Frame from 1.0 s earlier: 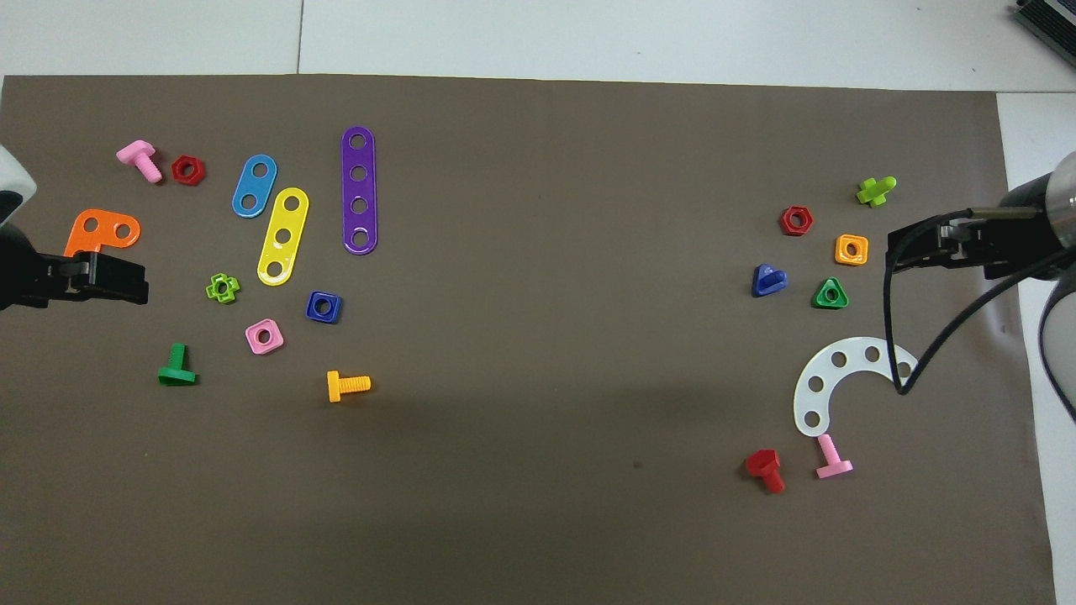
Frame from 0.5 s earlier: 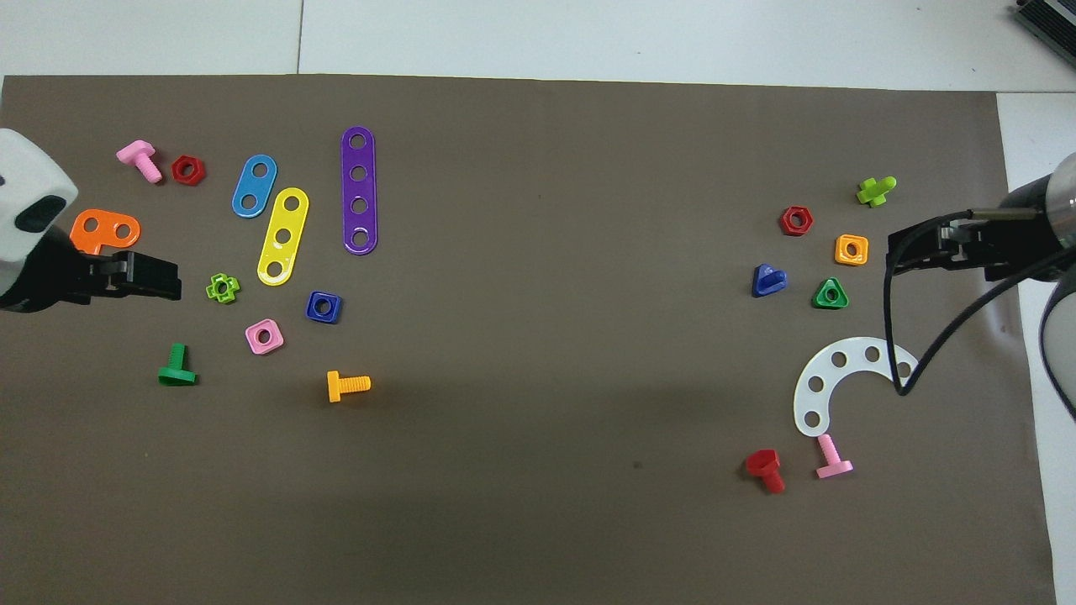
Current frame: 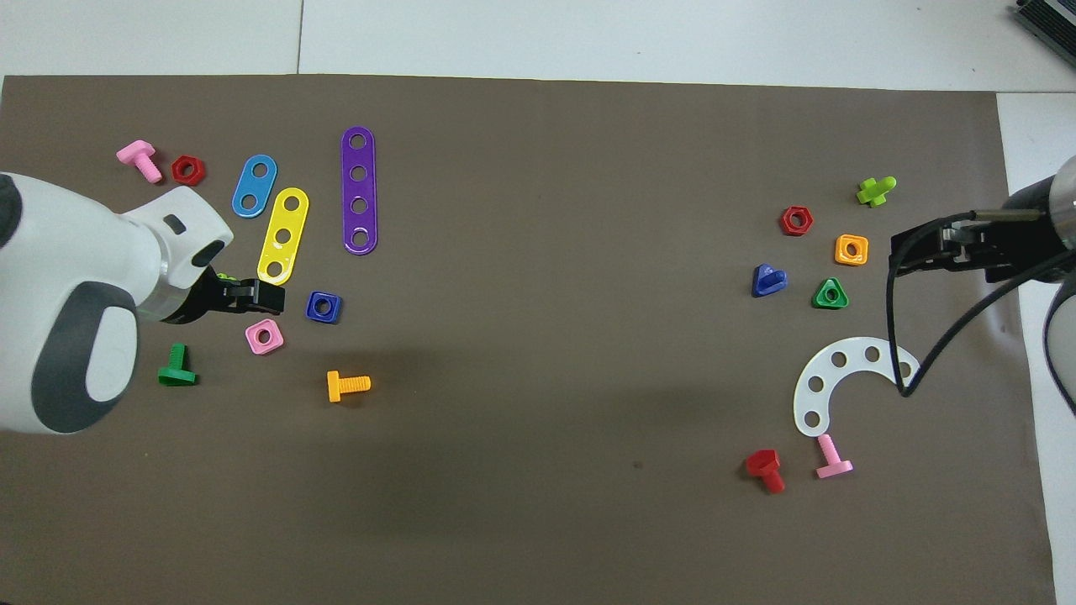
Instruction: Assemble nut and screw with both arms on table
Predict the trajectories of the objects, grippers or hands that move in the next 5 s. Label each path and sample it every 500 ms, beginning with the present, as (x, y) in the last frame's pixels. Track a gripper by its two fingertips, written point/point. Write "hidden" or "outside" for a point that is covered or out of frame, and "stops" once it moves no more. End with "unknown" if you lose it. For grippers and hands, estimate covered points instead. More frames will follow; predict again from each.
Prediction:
blue square nut: (325, 308) (325, 308) (325, 308) (325, 308) (325, 308) (302, 288) (277, 273) (251, 264) (247, 260) (252, 258) (264, 257)
blue screw with triangular head: (768, 281) (768, 281) (768, 281) (768, 281) (768, 281) (768, 281) (767, 281) (764, 282) (721, 268) (634, 267) hidden
robot's left gripper: (275, 304)/(208, 305) (333, 324)/(274, 323) (354, 321)/(303, 319) (353, 315)/(304, 310) (343, 311)/(313, 307) (321, 292)/(290, 289) (268, 264)/(232, 263) (267, 265)/(231, 264) (268, 261)/(231, 260) (273, 258)/(237, 258) (282, 257)/(246, 259)
robot's right gripper: (989, 270)/(897, 266) (955, 247)/(875, 243) (878, 240)/(813, 237) (831, 249)/(776, 247) (800, 262)/(751, 261) (792, 265)/(749, 265) (792, 269)/(752, 268) (779, 272)/(767, 272) (747, 249)/(735, 248) (633, 260)/(621, 257) (580, 274)/(568, 271)

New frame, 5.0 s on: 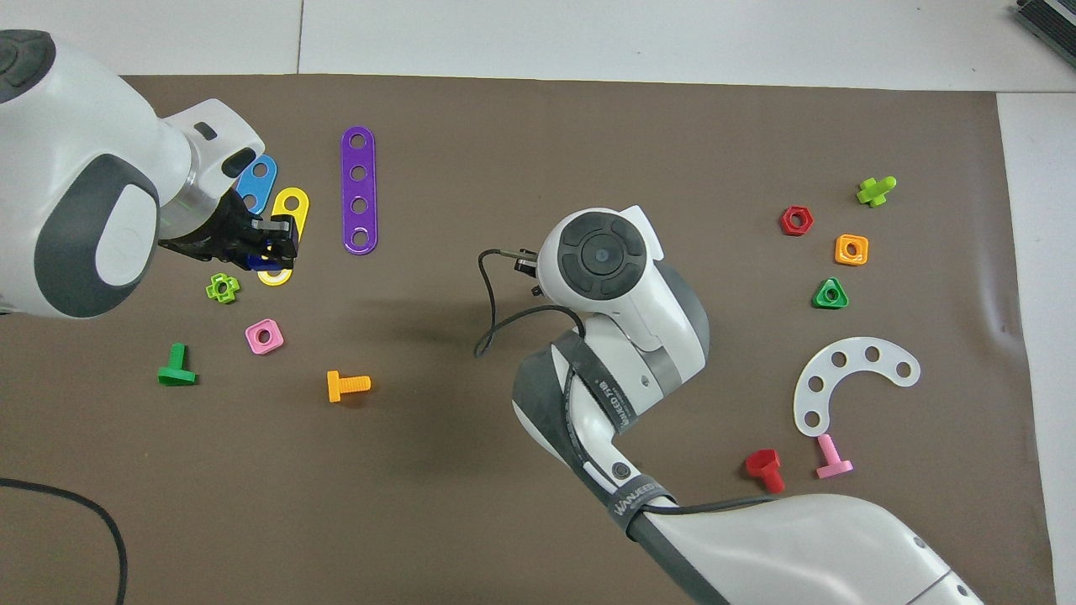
blue square nut: (266, 257) (291, 255) (358, 249) (432, 254) (507, 280) (533, 296) (540, 308) hidden (538, 318) stops
robot's left gripper: (285, 257)/(249, 260) (339, 250)/(305, 255) (393, 230)/(361, 239) (488, 253)/(458, 262) (538, 279)/(508, 287) (551, 303)/(521, 309) (551, 313)/(521, 318) (555, 323)/(526, 327) (552, 275)/(494, 287) (354, 212)/(286, 229) (136, 252)/(45, 265)
robot's right gripper: (576, 278)/(564, 274) (548, 308)/(536, 304) (564, 314)/(530, 304) (638, 284)/(575, 263) (791, 277)/(718, 257) (953, 286)/(868, 271) (995, 279)/(904, 268) (989, 284)/(899, 279) stops

